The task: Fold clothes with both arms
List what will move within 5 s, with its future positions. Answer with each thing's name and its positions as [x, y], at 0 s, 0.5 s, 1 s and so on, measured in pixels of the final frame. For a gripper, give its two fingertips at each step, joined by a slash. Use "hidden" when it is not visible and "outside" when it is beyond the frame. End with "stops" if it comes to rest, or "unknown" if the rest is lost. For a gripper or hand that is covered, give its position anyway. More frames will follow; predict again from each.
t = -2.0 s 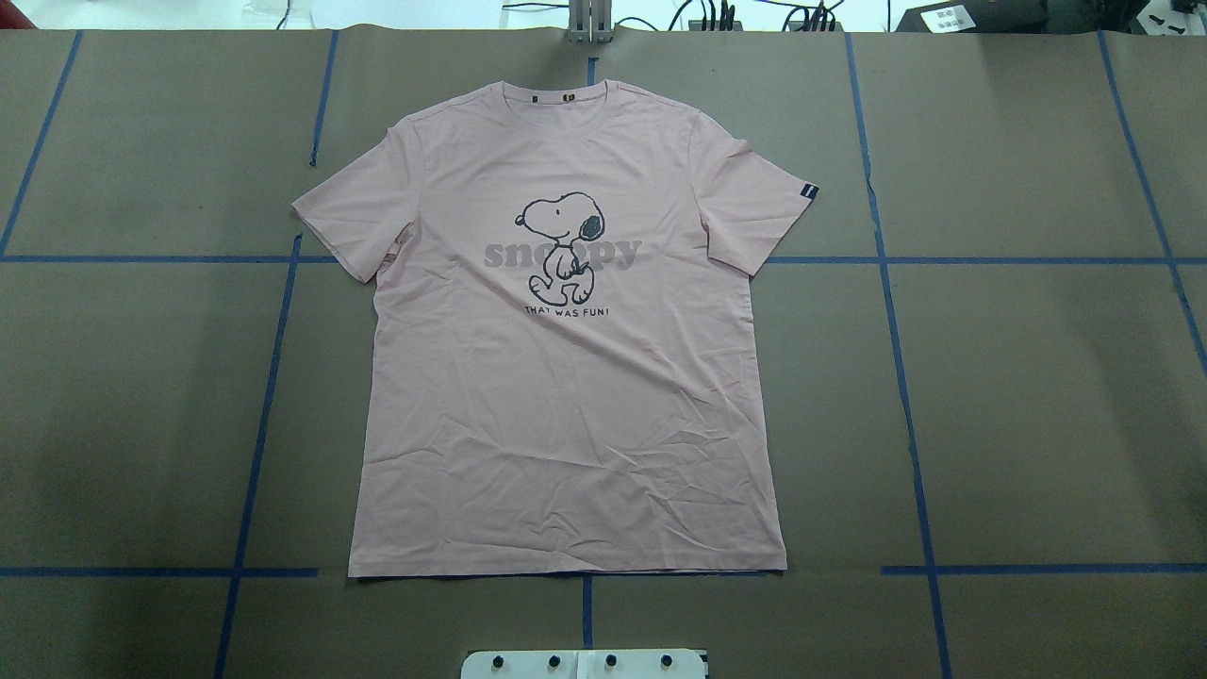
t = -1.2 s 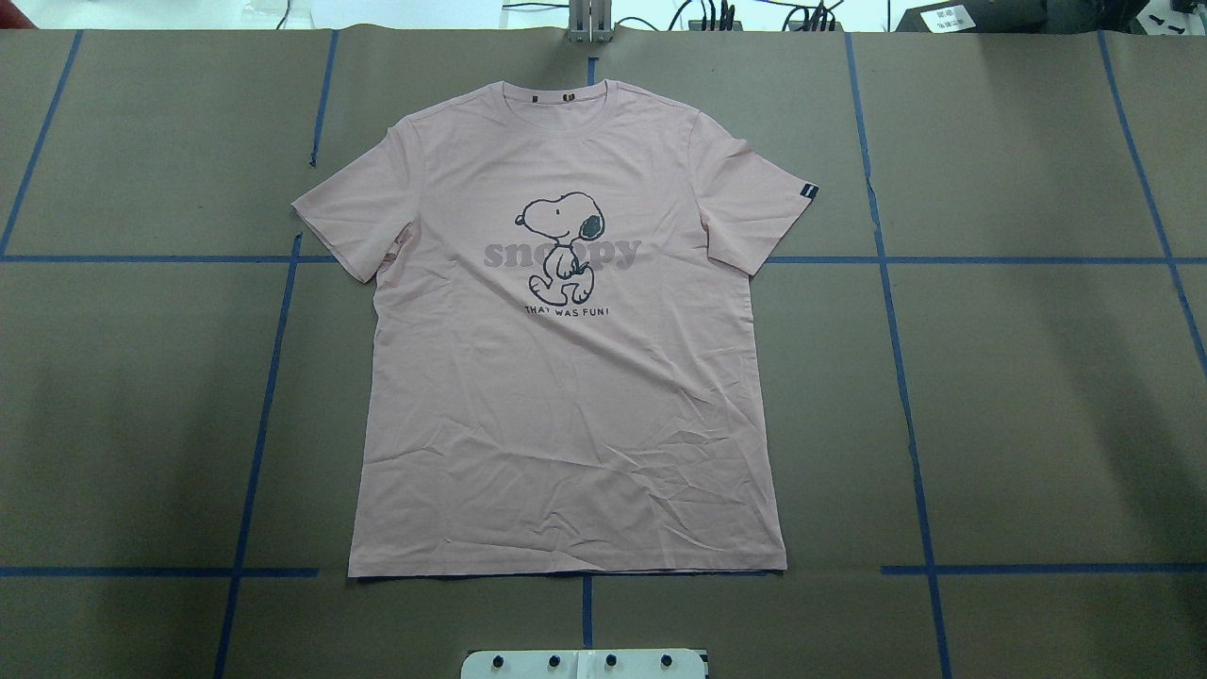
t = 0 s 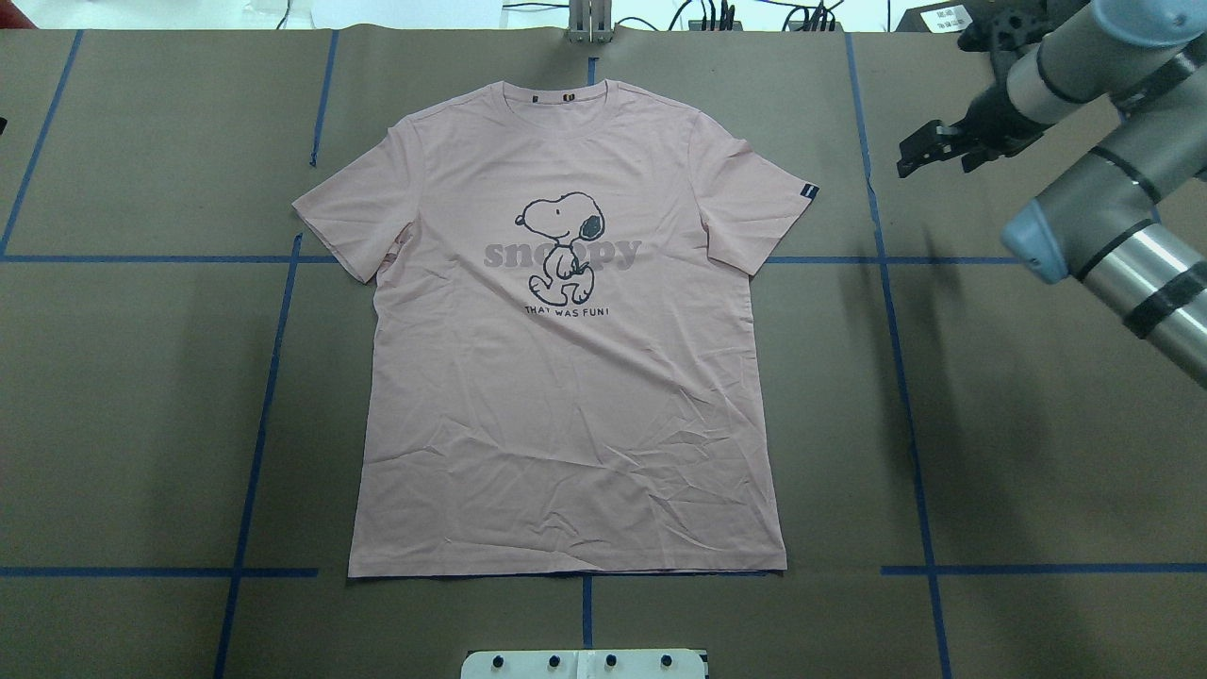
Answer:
robot's left gripper: outside/[7, 129] outside/[13, 127] outside/[12, 129] outside/[9, 132] outside/[8, 133] outside/[7, 134] outside/[5, 133] outside/[2, 132] outside/[13, 120] [95, 107]/[160, 110] [241, 155]/[306, 145]
robot's right gripper: [874, 176]/[933, 171] [794, 192]/[852, 185] [780, 195]/[837, 188] [786, 197]/[826, 191] [799, 192]/[800, 192] [759, 183]/[760, 183] [676, 187]/[677, 186] [641, 177]/[644, 176] [608, 182]/[643, 180] [622, 192]/[693, 198] [677, 193]/[750, 201]

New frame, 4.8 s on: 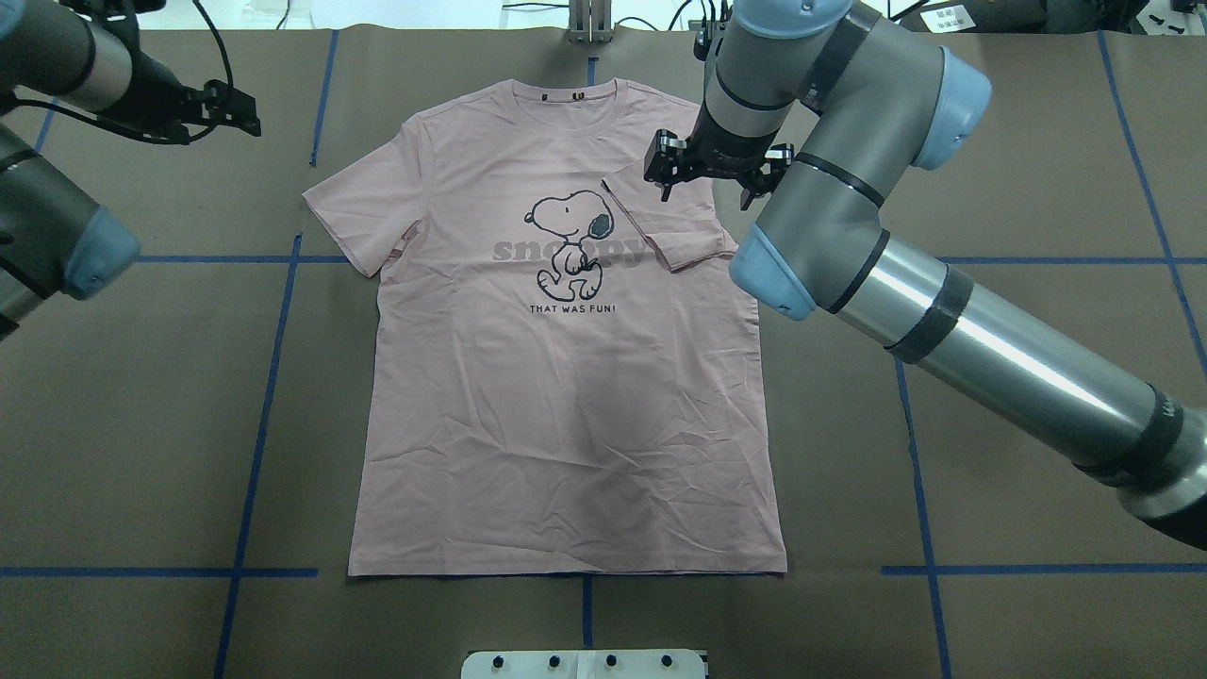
robot's left gripper: [191, 137]/[257, 130] [279, 186]/[342, 177] [290, 199]/[348, 192] [302, 199]/[340, 194] [325, 191]/[327, 191] [384, 166]/[386, 166] [481, 167]/[484, 166] [482, 164]/[517, 150] [419, 212]/[485, 193] [306, 269]/[381, 261] [287, 284]/[363, 276]
robot's right gripper: [666, 197]/[738, 205] [679, 193]/[752, 202] [675, 194]/[748, 202] [674, 195]/[747, 203] [675, 196]/[748, 205] [675, 196]/[748, 204] [675, 197]/[748, 205] [673, 200]/[746, 208] [693, 285]/[768, 297] [726, 456]/[802, 471] [741, 549]/[817, 560]

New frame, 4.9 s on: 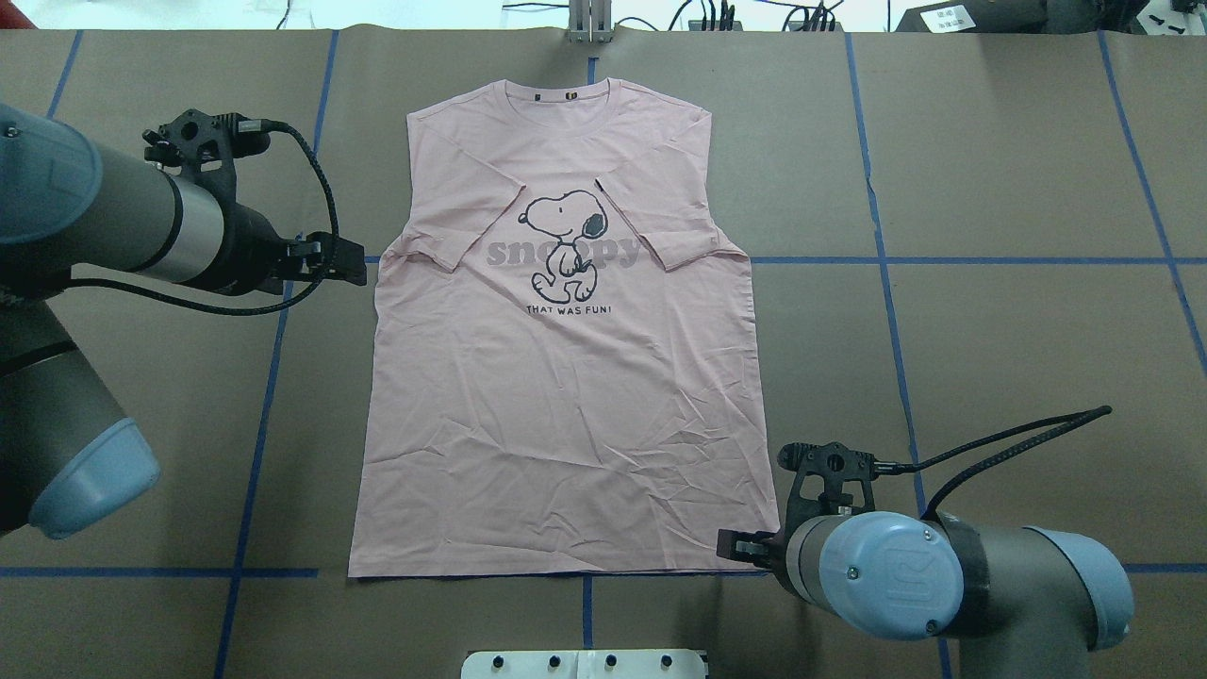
robot's left gripper: [286, 283]/[362, 275] [290, 285]/[365, 277] [289, 285]/[365, 277] [292, 284]/[367, 276] [294, 284]/[369, 275] [308, 377]/[382, 351] [342, 520]/[412, 483] [346, 577]/[414, 538] [352, 576]/[408, 544] [355, 575]/[405, 547] [377, 564]/[386, 559]
robot's right gripper: [739, 544]/[816, 556] [747, 553]/[823, 563] [751, 550]/[821, 560] [772, 555]/[794, 558] [776, 553]/[778, 553] [748, 530]/[750, 531] [737, 518]/[738, 518] stops

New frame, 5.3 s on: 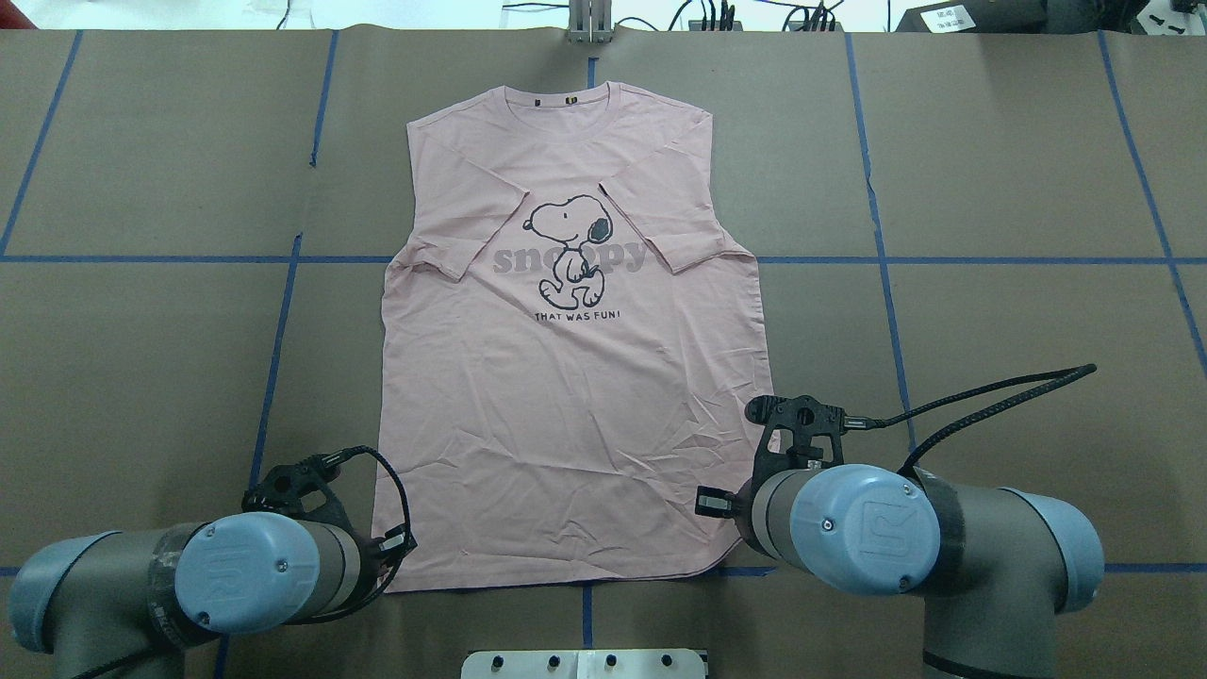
pink Snoopy T-shirt: [571, 347] [570, 349] [567, 354] [564, 371] [576, 430] [572, 418] [576, 364] [574, 327] [568, 315] stops
robot's left gripper: [380, 564]/[382, 562] [373, 571]/[374, 571] [366, 580]/[366, 580] [359, 591]/[360, 591] [330, 668]/[331, 668] [340, 584]/[341, 584] [327, 421]/[328, 421] [342, 287]/[343, 287] [337, 240]/[338, 240] [349, 230]/[350, 230] [363, 218]/[364, 218]
robot's right gripper: [736, 506]/[738, 507] [735, 506]/[736, 506] [734, 511]/[736, 511] [758, 561]/[759, 561] [813, 652]/[815, 653] [767, 489]/[768, 489] [770, 319]/[772, 319] [743, 232]/[745, 233] [729, 187]/[731, 188] [719, 165]/[720, 165] [710, 163]/[711, 163]

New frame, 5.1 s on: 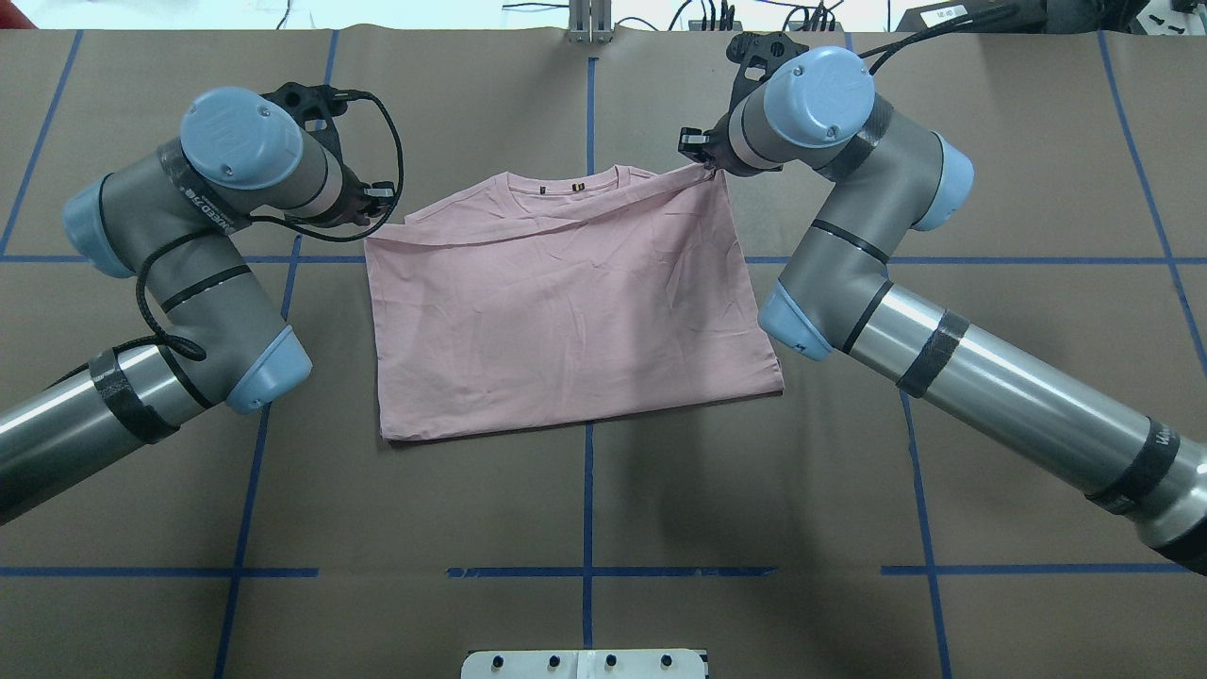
pink Snoopy T-shirt: [571, 307] [571, 308] [570, 309] [570, 309] [570, 309] [570, 309] [570, 309] [594, 318] [673, 392] [696, 427] [706, 447]
robot's left gripper: [363, 218]/[365, 218] [336, 207]/[385, 198] [329, 197]/[402, 183] [336, 199]/[410, 182] [339, 202]/[414, 184] [341, 205]/[415, 187] [341, 204]/[416, 186] [343, 202]/[418, 184] [347, 200]/[423, 181] [368, 225]/[442, 204] [428, 354]/[497, 320]
robot's right gripper: [709, 163]/[712, 164] [689, 170]/[728, 177] [725, 248]/[792, 258] [736, 344]/[804, 348] [735, 368]/[800, 371] [741, 371]/[790, 373] [764, 372]/[767, 372] [796, 392]/[797, 392] [872, 534]/[872, 534] outside [794, 609]/[869, 619]

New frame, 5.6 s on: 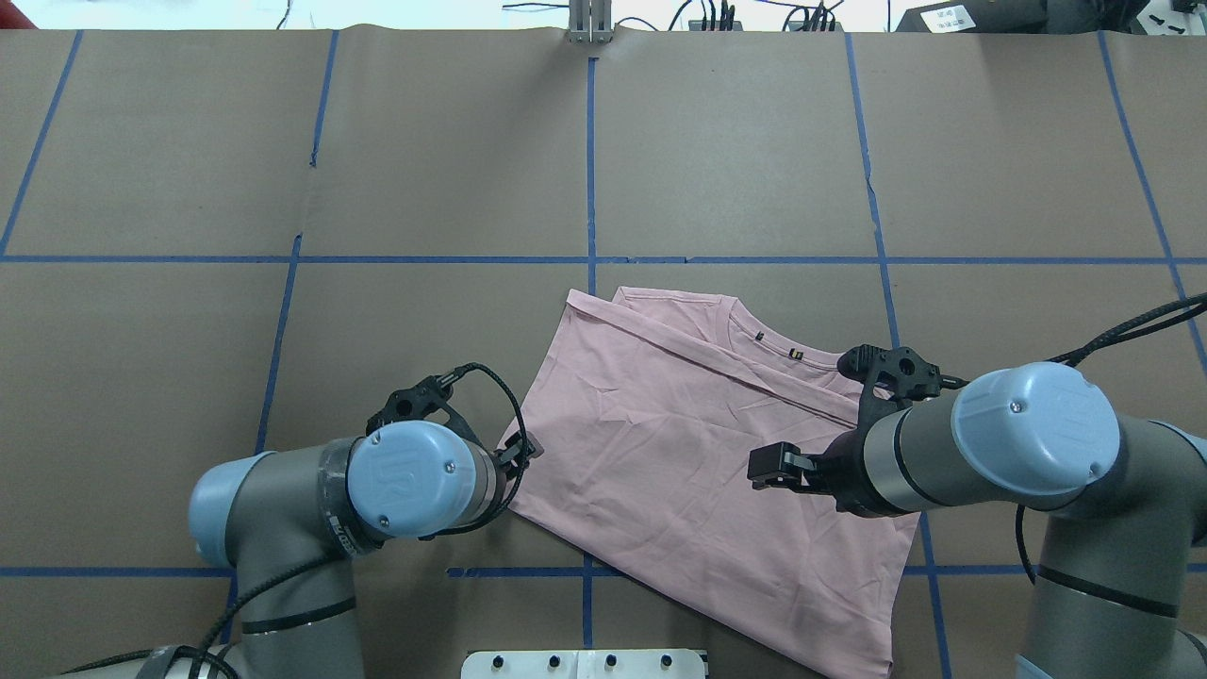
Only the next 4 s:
pink Snoopy T-shirt: [719, 471] [719, 471] [719, 471] [712, 467] [688, 448] [637, 405] [583, 350] [567, 313] [566, 315]
robot's left gripper: [461, 505]/[520, 461] [465, 508]/[517, 468] [470, 497]/[511, 465] [491, 473]/[492, 473] [474, 411]/[474, 411] [429, 284]/[429, 283] [453, 160]/[454, 159] [486, 120]/[487, 119] [467, 140]/[505, 120]
robot's right gripper: [757, 481]/[833, 501] [758, 468]/[833, 489] [758, 467]/[834, 488] [759, 465]/[834, 487] [763, 451]/[838, 474] [768, 427]/[843, 452] [774, 412]/[848, 439] [768, 405]/[842, 432] [758, 388]/[831, 415]

